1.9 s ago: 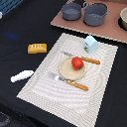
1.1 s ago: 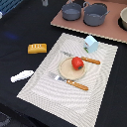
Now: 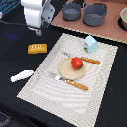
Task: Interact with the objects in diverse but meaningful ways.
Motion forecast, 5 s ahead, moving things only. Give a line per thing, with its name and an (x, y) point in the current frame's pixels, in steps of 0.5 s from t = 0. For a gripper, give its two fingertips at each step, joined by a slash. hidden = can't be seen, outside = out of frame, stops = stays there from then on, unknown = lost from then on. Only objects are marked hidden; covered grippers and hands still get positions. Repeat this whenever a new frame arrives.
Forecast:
yellow toy bread loaf: (37, 48) (37, 48) (37, 48) (37, 49) (37, 49) (37, 50) (38, 47) (40, 45) (37, 47) (39, 54) (40, 65)
robot gripper: (39, 34)/(45, 22) (39, 40)/(43, 28) (39, 46)/(41, 33) (39, 50)/(40, 37) (38, 52)/(39, 40) (38, 55)/(39, 43) (39, 53)/(40, 43) (39, 50)/(41, 41) (36, 54)/(39, 43) (36, 62)/(41, 50) (37, 72)/(42, 60)

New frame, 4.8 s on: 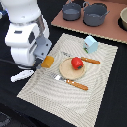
yellow toy bread loaf: (41, 60) (39, 72) (41, 79) (43, 85) (45, 91) (46, 92) stops
robot gripper: (37, 68)/(43, 56) (35, 79)/(42, 67) (36, 86)/(43, 74) (38, 92)/(46, 79) (40, 98)/(48, 84) (36, 93)/(47, 77) (31, 87)/(44, 67) (22, 77)/(34, 59) (26, 77)/(31, 59) (30, 77)/(28, 59) (31, 80)/(26, 62)

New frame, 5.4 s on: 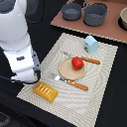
white toy fish: (22, 76) (22, 76) hidden (25, 74) (35, 62) (46, 49) (58, 37) (64, 35) (67, 35) (66, 38) (67, 41)
robot gripper: (29, 82)/(24, 64) (26, 84)/(21, 67) (24, 81)/(22, 72) (27, 78)/(25, 71) (38, 65)/(35, 59) (51, 51)/(47, 45) (63, 38)/(59, 34) (68, 36)/(64, 31) (71, 36)/(67, 32) (70, 39)/(66, 35) (72, 41)/(64, 34)

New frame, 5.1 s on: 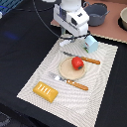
light blue toy milk carton: (91, 44) (91, 44) (91, 44) (91, 44) (91, 44) (91, 44) (91, 44) (91, 44) (90, 44) (91, 43) (87, 40)
robot gripper: (73, 42)/(63, 34) (77, 38)/(68, 28) (86, 34)/(78, 23) (94, 35)/(87, 24) (98, 42)/(91, 29) (98, 45)/(91, 33) (96, 46)/(89, 34) (95, 48)/(88, 36) (93, 49)/(88, 38) (92, 48)/(89, 39) (89, 45)/(86, 36)

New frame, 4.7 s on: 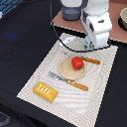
light blue toy milk carton: (91, 43) (85, 38) (74, 36) (63, 39) (56, 46) (52, 52) (47, 57) stops
robot gripper: (92, 47)/(89, 39) (87, 43)/(84, 35) (76, 40)/(73, 32) (65, 44)/(63, 35) (57, 51)/(56, 42) (52, 56)/(52, 47) (48, 61)/(48, 51) (56, 55)/(55, 43) (65, 48)/(61, 34) (66, 45)/(61, 32) (68, 44)/(62, 32)

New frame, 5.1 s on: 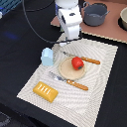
white toy fish: (67, 41) (67, 41) (67, 41) (67, 41) (67, 41) (75, 37) (83, 40) (87, 46) (89, 49) stops
robot gripper: (68, 44)/(62, 32) (69, 43)/(62, 32) (70, 43)/(62, 34) (70, 44)/(62, 35) (70, 43)/(65, 37) (77, 38)/(74, 33) (86, 41)/(82, 36) (92, 48)/(87, 43) (94, 51)/(89, 44) (98, 50)/(89, 39) (97, 47)/(93, 34)

